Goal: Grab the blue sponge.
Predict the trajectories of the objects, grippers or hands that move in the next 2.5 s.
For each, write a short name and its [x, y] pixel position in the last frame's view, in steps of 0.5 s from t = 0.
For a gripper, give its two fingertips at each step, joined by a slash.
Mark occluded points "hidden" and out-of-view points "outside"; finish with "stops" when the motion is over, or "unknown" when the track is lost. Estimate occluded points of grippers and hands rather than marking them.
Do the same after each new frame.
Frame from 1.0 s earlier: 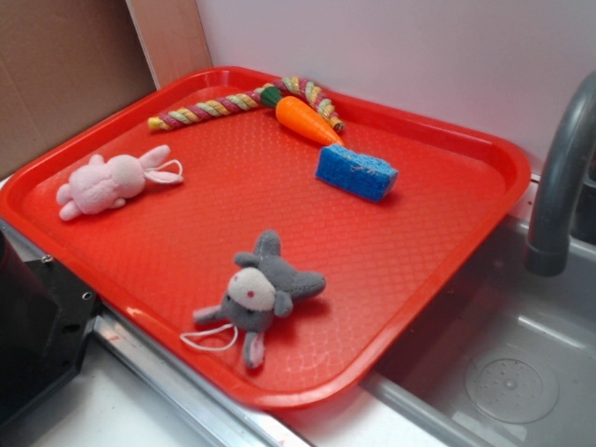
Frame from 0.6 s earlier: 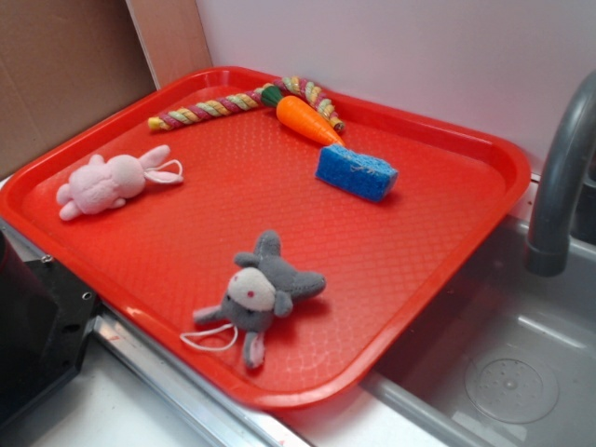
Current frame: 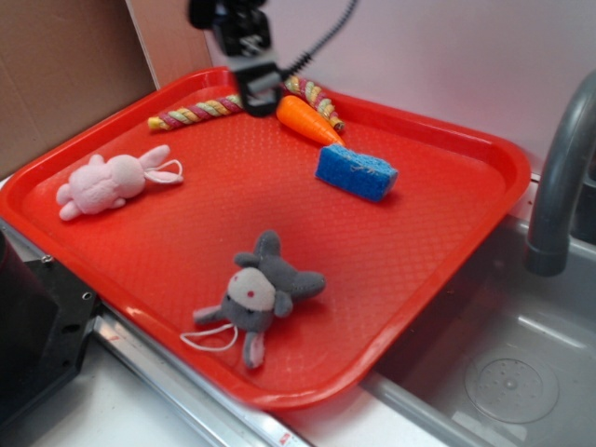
blue sponge: [357, 172] [356, 172] [354, 173] [270, 115] [186, 56] [119, 9]
robot's right gripper: [248, 59]/[270, 99] [354, 128]/[355, 177] [377, 167]/[373, 205] [369, 177]/[368, 200] [283, 127]/[292, 143] outside

